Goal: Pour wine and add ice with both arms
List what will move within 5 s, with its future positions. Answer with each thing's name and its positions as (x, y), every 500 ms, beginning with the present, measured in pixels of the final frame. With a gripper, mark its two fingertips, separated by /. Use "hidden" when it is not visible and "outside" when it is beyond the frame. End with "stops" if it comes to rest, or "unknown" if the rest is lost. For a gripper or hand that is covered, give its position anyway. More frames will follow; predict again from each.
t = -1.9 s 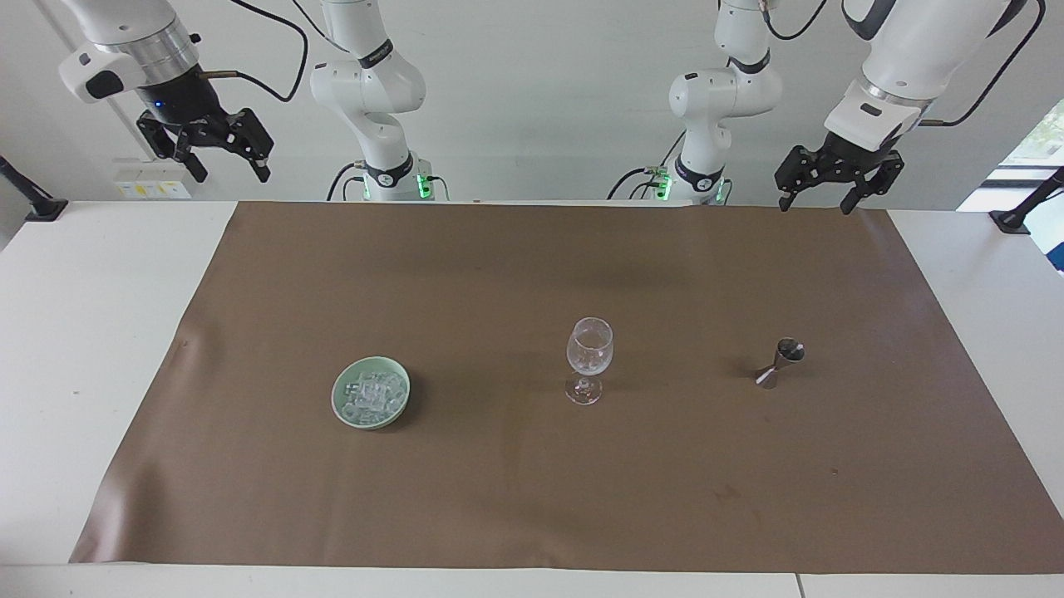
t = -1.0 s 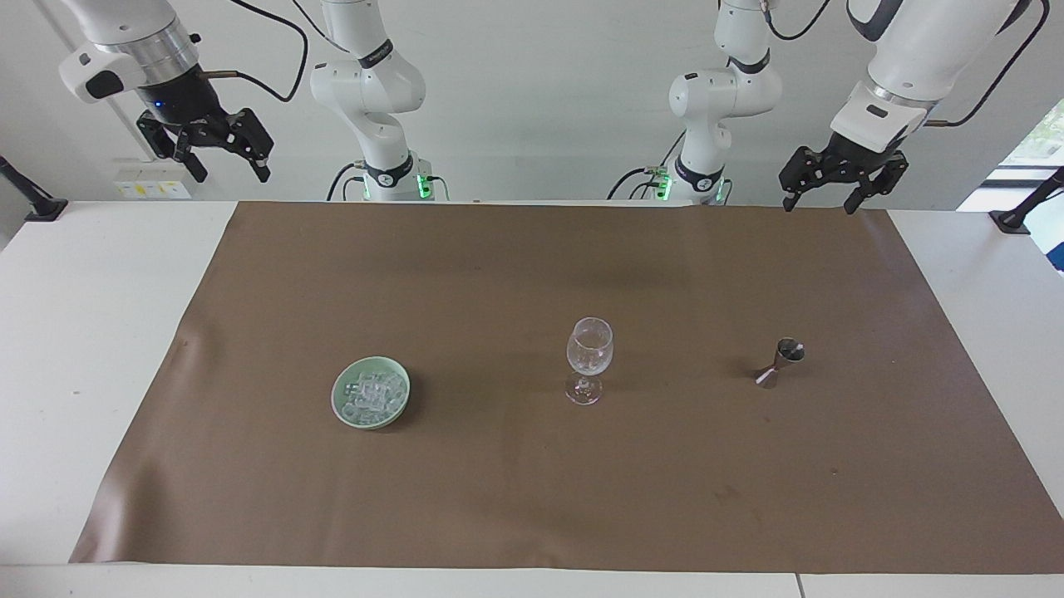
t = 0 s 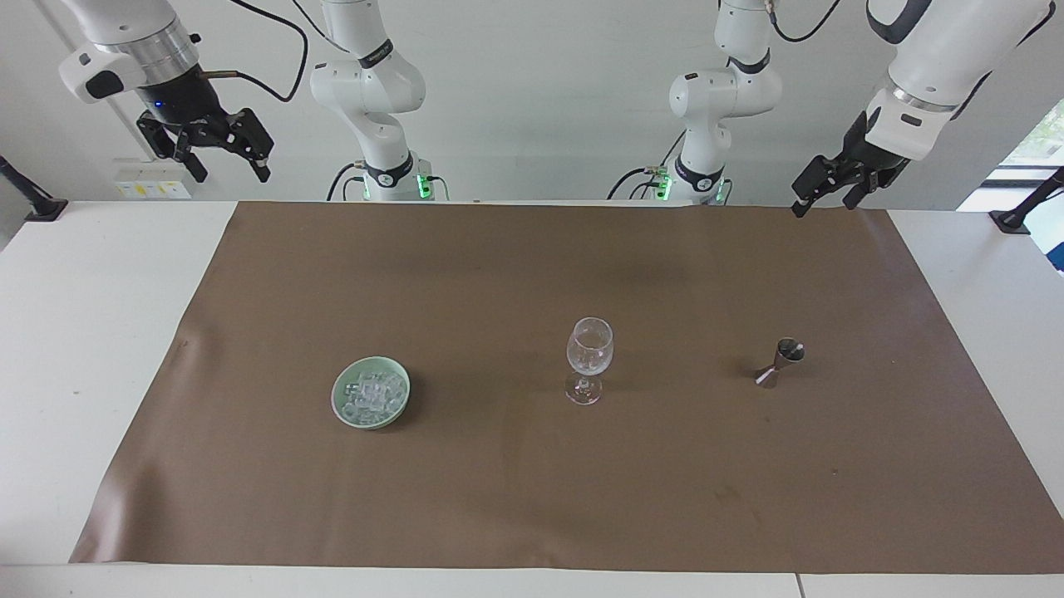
robot's left gripper: (817, 227)/(839, 203) (850, 260)/(842, 224) (885, 292)/(857, 253) (877, 328)/(842, 289) (861, 338)/(825, 300) (838, 344)/(803, 309) (828, 359)/(791, 325) (816, 372)/(778, 339) (809, 379)/(770, 347) (802, 384)/(762, 351) (802, 384)/(762, 352)

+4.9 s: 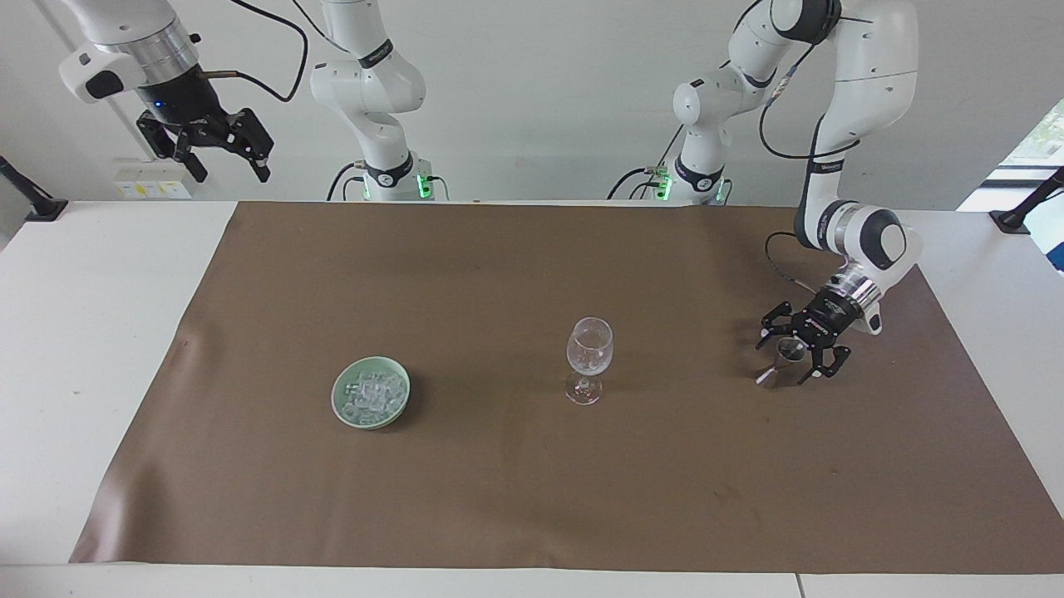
steel jigger: (780, 362) (780, 362) (780, 362) (780, 362) (780, 362) (780, 362) (782, 363) (783, 364) (783, 364) (779, 363) (756, 353)
robot's left gripper: (802, 384)/(762, 352) (802, 385)/(762, 353) (797, 387)/(759, 357) (791, 386)/(762, 363) (790, 385)/(764, 365) (791, 385)/(767, 367) (783, 381)/(774, 373) (783, 381)/(774, 373) (783, 381)/(773, 374) (773, 379)/(763, 371) (744, 369)/(735, 361)

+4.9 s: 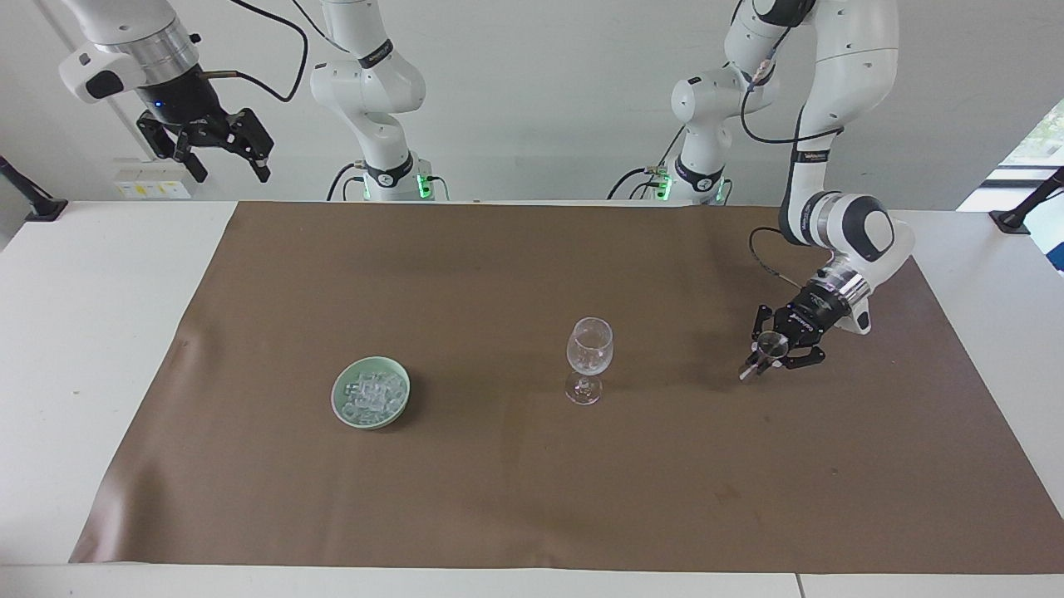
steel jigger: (761, 355) (721, 340) (688, 331) (654, 326) (640, 327) (633, 328) (629, 329) (629, 330) (632, 331) stops
robot's left gripper: (749, 371)/(740, 363) (717, 358)/(708, 350) (679, 349)/(670, 341) (652, 344)/(643, 336) (642, 346)/(633, 338) (635, 349)/(627, 342) (631, 349)/(623, 342) (634, 350)/(626, 343) stops

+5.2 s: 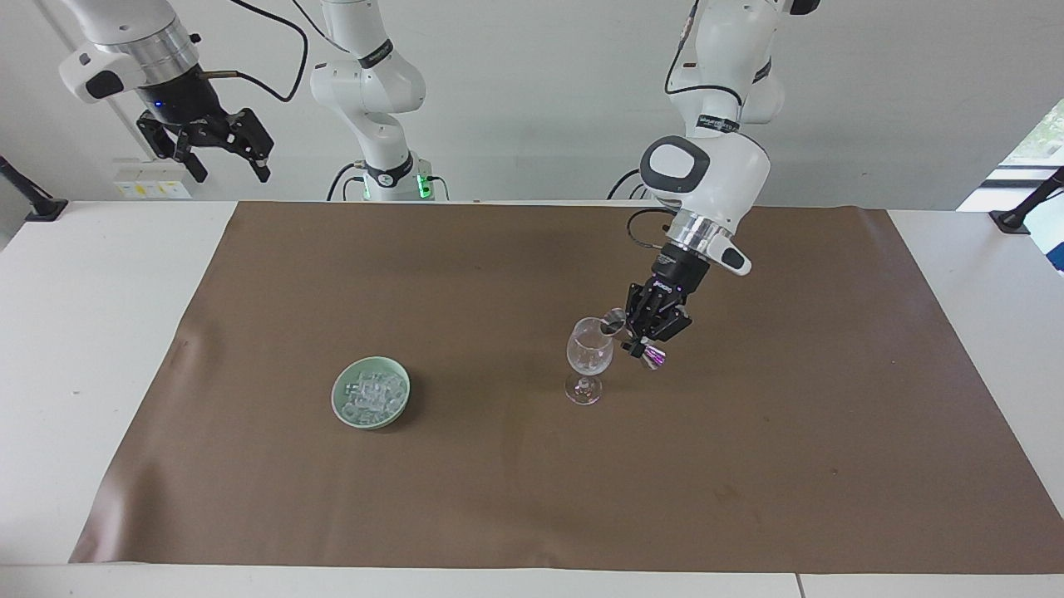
steel jigger: (633, 339) (637, 342) (639, 345) (643, 348) (642, 351) stops
robot's left gripper: (635, 357)/(628, 351) (638, 361)/(631, 356) (641, 363)/(635, 358) (645, 365)/(639, 361) (642, 367)/(637, 363) stops

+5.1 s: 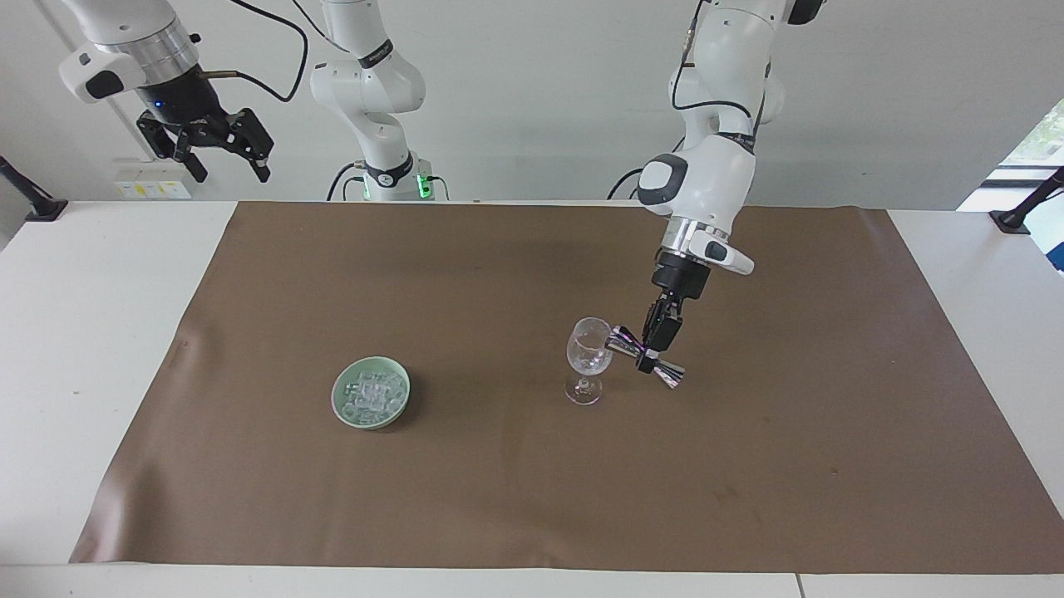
robot's right gripper: (204, 178)/(263, 178) (204, 178)/(263, 178) (204, 178)/(263, 178) (205, 178)/(263, 178) (205, 178)/(263, 178) (205, 178)/(263, 178) (200, 177)/(259, 178) (199, 177)/(257, 177) (200, 176)/(258, 176) (204, 181)/(263, 181) (255, 233)/(311, 233)

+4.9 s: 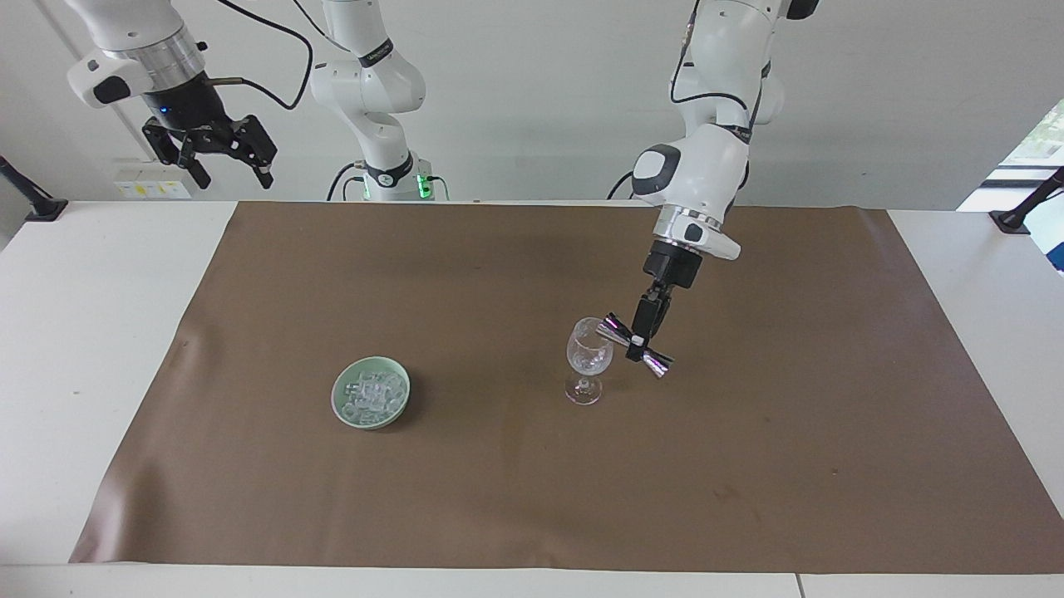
steel jigger: (635, 344) (634, 343) (633, 342) (633, 342) (633, 341) (635, 335) (643, 329) (656, 331) (701, 333) (773, 341) (791, 356)
clear ice cube: (369, 392) (369, 392) (369, 392) (369, 392) (369, 392) (369, 392) (369, 392) (369, 392) (369, 392) (380, 386) (408, 370)
robot's left gripper: (632, 358)/(634, 357) (632, 358)/(634, 357) (632, 357)/(634, 357) (632, 357)/(634, 357) (632, 357)/(634, 357) (631, 348)/(633, 348) (627, 342)/(626, 339) (671, 349)/(666, 343) (731, 348)/(725, 339) (776, 366)/(767, 357) (794, 376)/(784, 367)
robot's right gripper: (237, 214)/(294, 214) (286, 290)/(340, 289) (318, 355)/(370, 353) (336, 386)/(386, 383) (343, 388)/(385, 388) (359, 387)/(392, 389) (354, 388)/(385, 389) (359, 389)/(381, 390) (364, 390)/(377, 390) (357, 384)/(371, 385) (419, 360)/(434, 361)

